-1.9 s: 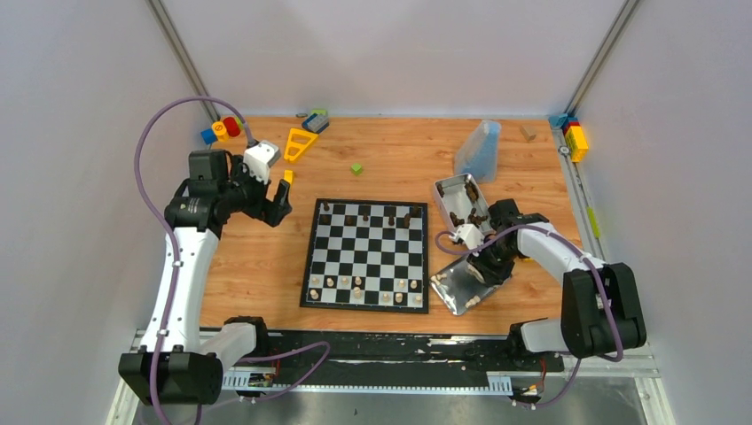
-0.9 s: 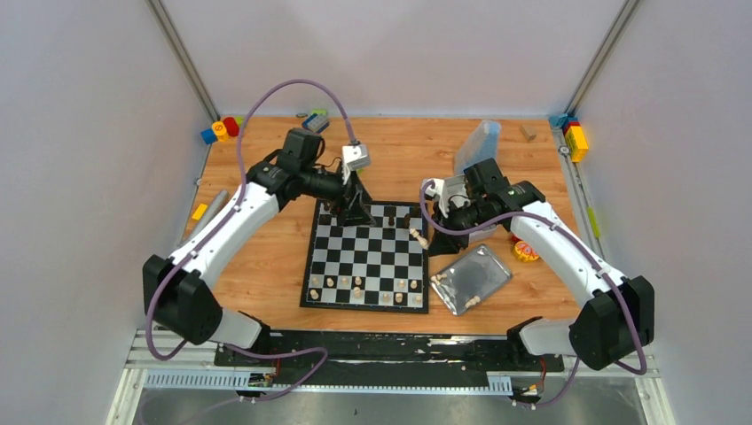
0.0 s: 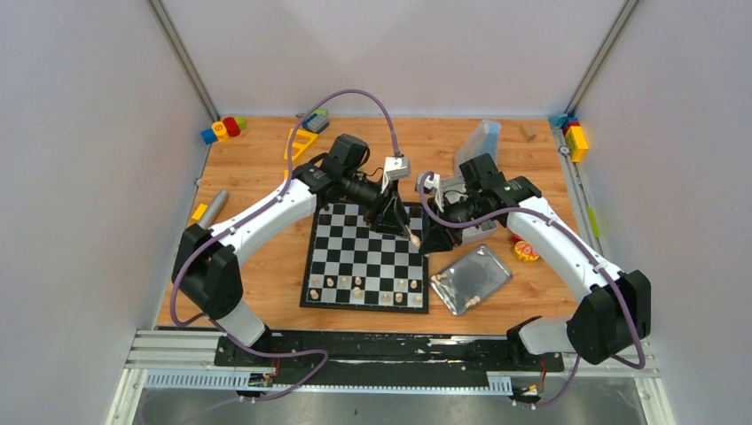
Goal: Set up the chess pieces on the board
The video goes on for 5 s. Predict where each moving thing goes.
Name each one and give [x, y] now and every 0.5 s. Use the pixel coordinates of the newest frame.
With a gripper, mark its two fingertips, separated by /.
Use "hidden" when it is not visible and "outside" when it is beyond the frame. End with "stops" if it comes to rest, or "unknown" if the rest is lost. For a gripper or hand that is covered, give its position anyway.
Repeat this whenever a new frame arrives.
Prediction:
tall light chess piece: [412, 237] [412, 237] [395, 235] hidden [370, 292] [371, 293] [371, 294] hidden [371, 296] stops
robot's left gripper: [411, 224]/[410, 236] [411, 231]/[411, 231] [393, 232]/[393, 232] [373, 271]/[373, 271] [371, 287]/[371, 287] [372, 291]/[372, 291] [373, 292]/[373, 293] [374, 284]/[373, 302] [379, 237]/[379, 272] [413, 230]/[402, 262] [419, 241]/[411, 261]
robot's right gripper: [420, 251]/[420, 247] [419, 250]/[420, 246] [438, 252]/[439, 248] [448, 252]/[449, 249] [450, 251]/[451, 248] [450, 251]/[452, 248] [450, 253]/[452, 250] [450, 254]/[452, 250] [436, 249]/[437, 247] [415, 258]/[414, 256] [414, 258]/[414, 256]

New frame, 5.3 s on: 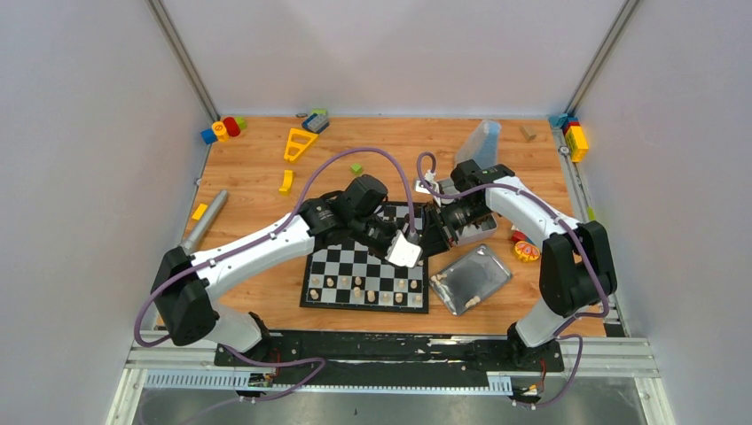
light chess piece: hidden hidden hidden [397, 214] [403, 215] [407, 215] [409, 217] [382, 242] [352, 274] [342, 294] hidden
robot's left gripper: [418, 247]/[412, 261] [416, 252]/[414, 256] [409, 254]/[408, 257] [393, 228]/[394, 232] [400, 214]/[402, 216] [406, 212]/[408, 214] [396, 205]/[408, 225] [317, 170]/[340, 188] [268, 177]/[298, 187] [258, 178]/[290, 188] [252, 178]/[285, 187]
robot's right gripper: [415, 258]/[414, 256] [415, 258]/[414, 256] [420, 247]/[419, 243] [425, 222]/[427, 213] [414, 216]/[417, 208] [411, 215]/[412, 212] [413, 216]/[414, 214] [392, 247]/[392, 243] [349, 285]/[349, 281] [347, 288]/[346, 285] [345, 292]/[344, 289]

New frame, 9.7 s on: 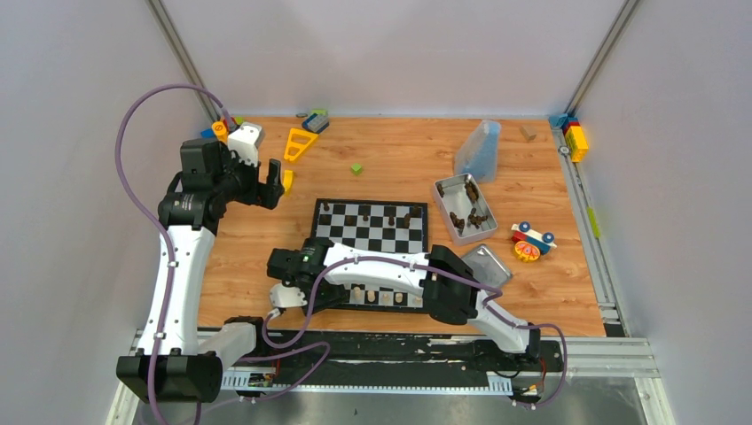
light chess pawn: hidden [472, 302] hidden hidden hidden hidden hidden hidden [478, 297] [480, 296] [472, 283]
robot's left gripper: [249, 178]/[282, 188] [251, 177]/[284, 187] [277, 184]/[303, 200] [288, 191]/[310, 211] stops
robot's right gripper: [343, 298]/[339, 285] [343, 272]/[341, 257] [426, 261]/[430, 250] [467, 304]/[471, 294] [469, 304]/[473, 294] [469, 304]/[472, 293] [469, 305]/[472, 296] [470, 305]/[473, 297] [471, 297]/[475, 289] [471, 294]/[474, 288] [467, 282]/[468, 280]

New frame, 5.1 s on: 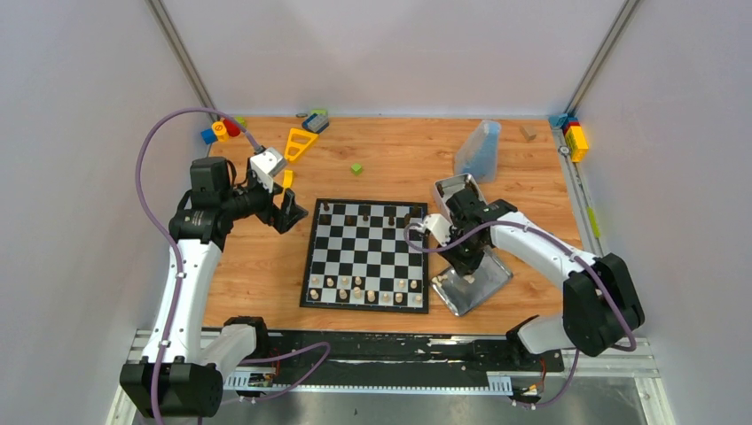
light chess pawn: [469, 278] hidden hidden hidden hidden [367, 264] [367, 264] [367, 264] [367, 264] [364, 263] [360, 259]
robot's left gripper: [284, 190]/[307, 211] [284, 181]/[308, 202] [290, 181]/[312, 203] [290, 180]/[313, 203] [291, 182]/[313, 205] [294, 189]/[314, 215] [324, 213]/[338, 243] [359, 237]/[365, 262] [365, 249]/[368, 266] [367, 260]/[368, 264] [358, 251]/[358, 251]
robot's right gripper: [460, 274]/[461, 272] [399, 231]/[399, 229] [361, 258]/[361, 255] [358, 261]/[358, 258] [361, 264]/[361, 259] [364, 252]/[365, 239] [410, 220]/[416, 207] [449, 218]/[458, 208] [448, 222]/[455, 214] stops

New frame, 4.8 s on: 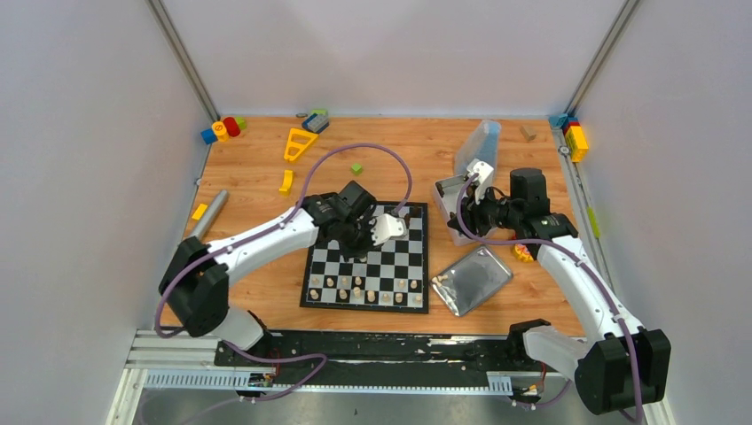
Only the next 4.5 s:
robot's left gripper: [364, 256]/[364, 256] [329, 274]/[329, 274] [324, 291]/[324, 292] [329, 291]/[329, 291] [329, 292]/[329, 294] [326, 276]/[325, 296] [326, 243]/[330, 276] stops
robot's right gripper: [448, 223]/[455, 215] [448, 223]/[455, 215] [448, 224]/[455, 217] [448, 224]/[455, 217] [449, 225]/[455, 218] [451, 239]/[457, 231] [447, 286]/[451, 277] [447, 282]/[450, 272] [441, 282]/[444, 272] [441, 279]/[442, 276]

